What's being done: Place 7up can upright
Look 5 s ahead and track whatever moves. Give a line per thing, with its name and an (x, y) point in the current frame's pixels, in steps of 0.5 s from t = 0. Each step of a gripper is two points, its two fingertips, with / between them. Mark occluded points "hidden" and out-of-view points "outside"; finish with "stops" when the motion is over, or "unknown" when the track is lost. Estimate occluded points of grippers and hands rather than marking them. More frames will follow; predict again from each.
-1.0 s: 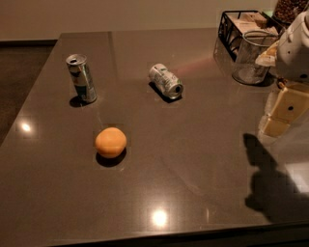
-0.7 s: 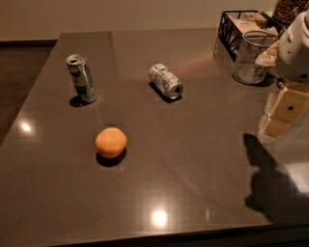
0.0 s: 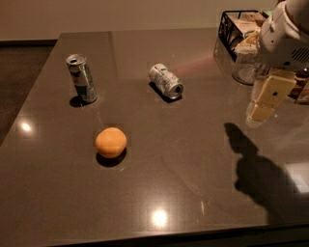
robot gripper: (236, 51)/(252, 124) (212, 48)/(239, 115) (189, 46)/(227, 105) (169, 46)/(217, 97) (158, 51)/(212, 92) (150, 59)/(208, 90) (144, 71)/(204, 89) (142, 80)/(201, 89) (144, 89)/(194, 89) (151, 89)/(183, 89) (151, 84)/(177, 88)

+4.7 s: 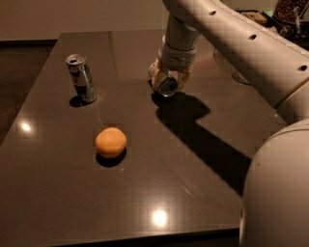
silver and green 7up can: (163, 79) (161, 76) (160, 73) (159, 72) (160, 76) (160, 79) (161, 83) (163, 90) (163, 94) stops
robot gripper: (154, 90)/(180, 90) (150, 81)/(176, 88) (146, 73)/(172, 85) (144, 67)/(168, 85) (146, 66)/(163, 89) (147, 66)/(161, 87) (148, 65)/(159, 85) (153, 69)/(160, 91) (155, 73)/(158, 94) (158, 75)/(157, 93) (161, 75)/(158, 94)

